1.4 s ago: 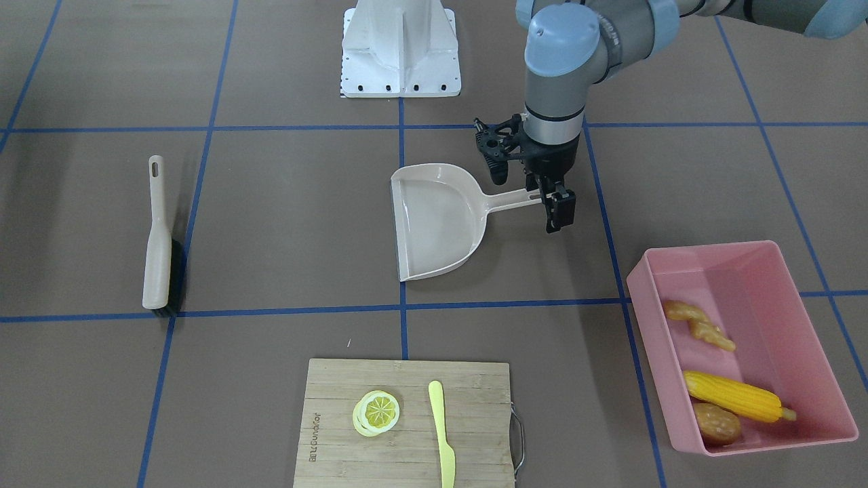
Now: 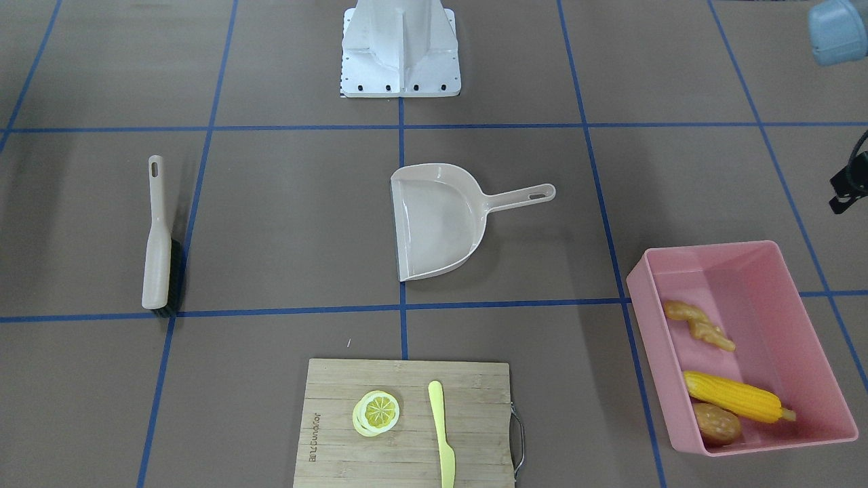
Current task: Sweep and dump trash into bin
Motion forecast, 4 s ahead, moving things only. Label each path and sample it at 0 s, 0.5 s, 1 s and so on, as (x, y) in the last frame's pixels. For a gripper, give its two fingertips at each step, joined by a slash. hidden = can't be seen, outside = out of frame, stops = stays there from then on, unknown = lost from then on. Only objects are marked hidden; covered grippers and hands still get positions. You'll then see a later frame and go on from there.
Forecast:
robot's left gripper: outside/(834, 210) outside outside outside outside outside stops

